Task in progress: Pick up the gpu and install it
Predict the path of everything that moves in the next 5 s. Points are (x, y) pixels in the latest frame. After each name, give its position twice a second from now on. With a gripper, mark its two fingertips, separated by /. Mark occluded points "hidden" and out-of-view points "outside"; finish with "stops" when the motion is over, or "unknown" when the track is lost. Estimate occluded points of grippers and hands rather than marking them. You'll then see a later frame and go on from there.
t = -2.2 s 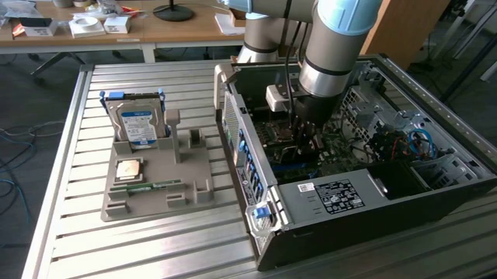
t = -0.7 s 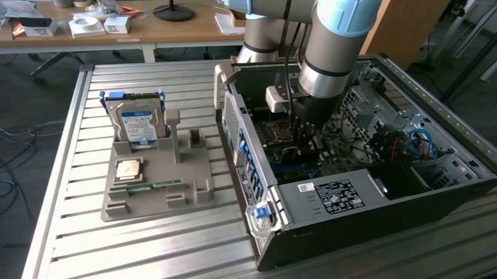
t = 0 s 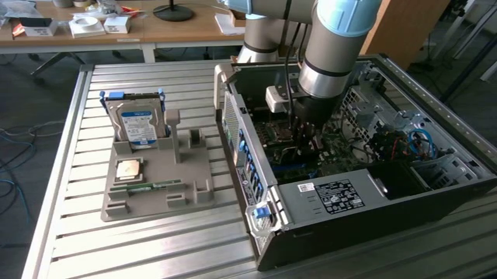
gripper: (295, 152)/(298, 157) (295, 152)/(298, 157) (295, 151)/(298, 157) (295, 151)/(298, 157) (295, 151)/(298, 157) (295, 151)/(298, 157) (295, 151)/(298, 157) (295, 150)/(299, 158) (295, 148)/(299, 157) (297, 144)/(301, 152) (299, 137)/(303, 145)

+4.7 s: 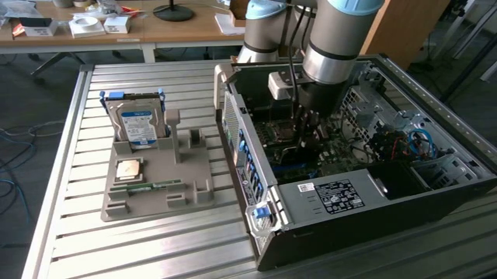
gripper: (298, 141)/(302, 150) (300, 134)/(304, 142) (302, 127)/(307, 135) (303, 124)/(308, 132) (303, 124)/(308, 132) (303, 124)/(308, 132) (303, 124)/(308, 132) (305, 128)/(306, 128) stops

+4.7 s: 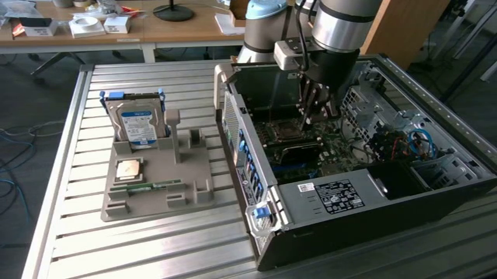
gripper: (305, 128)/(306, 128) (305, 129)/(305, 130) (304, 132)/(304, 132) (303, 135)/(303, 135) (302, 138)/(302, 138) (302, 139)/(302, 139) (300, 138)/(300, 138) (296, 137)/(296, 137) (294, 139)/(295, 139) stops

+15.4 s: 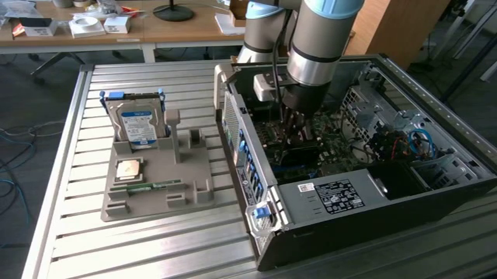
gripper: (287, 147)/(287, 148) (287, 147)/(287, 148) (288, 146)/(288, 146) (288, 144)/(288, 145) (288, 144)/(288, 144) (289, 141)/(289, 141) (290, 137)/(291, 137) stops

